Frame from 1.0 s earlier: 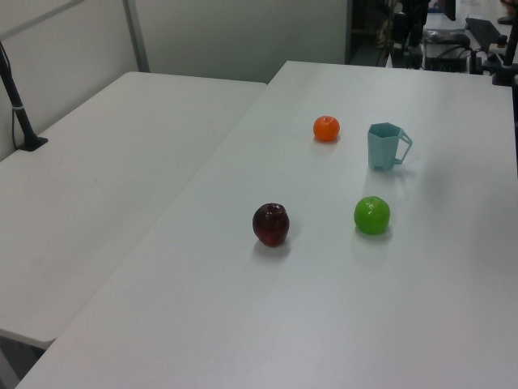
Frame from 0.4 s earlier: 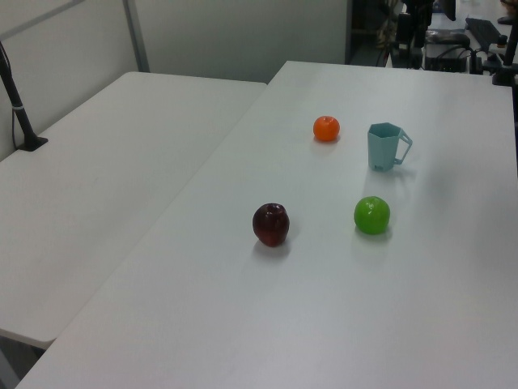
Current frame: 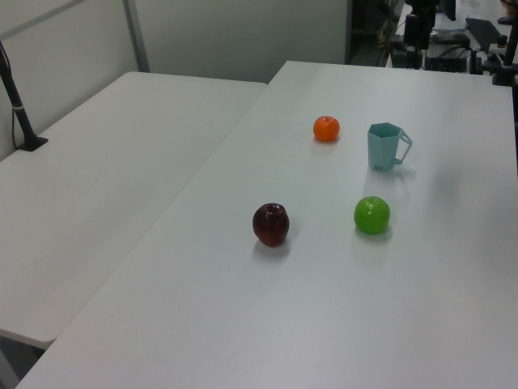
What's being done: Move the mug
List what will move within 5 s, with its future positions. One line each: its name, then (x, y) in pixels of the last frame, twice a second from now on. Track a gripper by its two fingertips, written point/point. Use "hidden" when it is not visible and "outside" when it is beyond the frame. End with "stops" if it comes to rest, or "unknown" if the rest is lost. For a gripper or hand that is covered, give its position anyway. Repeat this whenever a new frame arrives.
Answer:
teal hexagonal mug: (386, 147) (386, 147) (386, 147) (386, 147) (386, 147) (386, 146) (383, 136) (382, 128) (384, 150) (399, 166) (419, 179)
gripper: (422, 50)/(410, 61) (442, 90)/(442, 103) (436, 119)/(436, 134) (419, 137)/(418, 152) (414, 148)/(413, 157) (413, 151)/(413, 155) (411, 146)/(410, 150) (411, 121)/(412, 125) (409, 140)/(413, 144) (421, 161)/(426, 165) (450, 159)/(457, 162)

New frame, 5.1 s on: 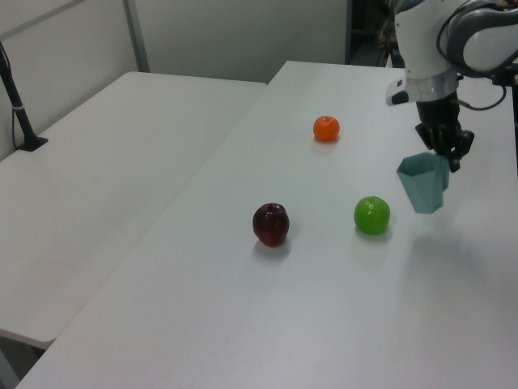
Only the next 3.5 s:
teal hexagonal mug: (424, 182) (376, 204) (338, 230) (327, 242) stops
gripper: (447, 167)/(455, 170) (398, 186)/(406, 191) (360, 217)/(368, 222) (347, 229)/(356, 236) (334, 219)/(362, 241) (344, 151)/(366, 173) (394, 58)/(397, 76) (401, 51)/(389, 63)

